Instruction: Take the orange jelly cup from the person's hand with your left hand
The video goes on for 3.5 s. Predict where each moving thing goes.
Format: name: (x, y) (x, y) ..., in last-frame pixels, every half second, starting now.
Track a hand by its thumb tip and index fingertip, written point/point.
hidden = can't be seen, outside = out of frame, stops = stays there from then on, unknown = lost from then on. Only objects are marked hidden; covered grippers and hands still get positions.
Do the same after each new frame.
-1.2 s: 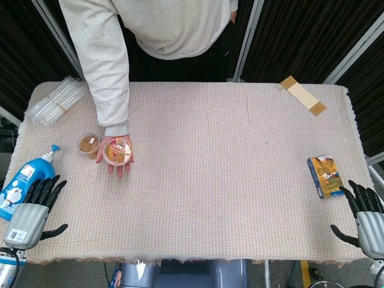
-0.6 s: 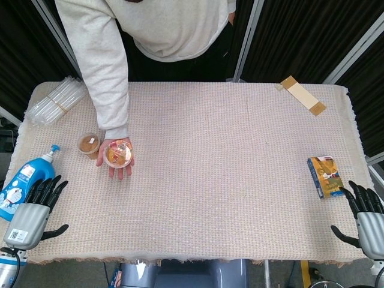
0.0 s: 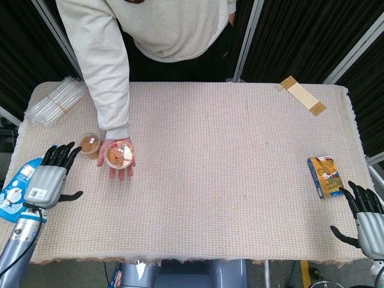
orange jelly cup: (119, 155) (119, 153) (121, 154) (122, 158) (128, 155) (128, 164) (114, 192) (109, 205)
left robot hand: (83, 193)/(81, 148) (105, 174)/(106, 136) (120, 171)/(122, 137) (122, 173)/(124, 142) (127, 171)/(130, 140) (127, 180)/(130, 149) (111, 209)/(113, 177) (106, 221)/(111, 197)

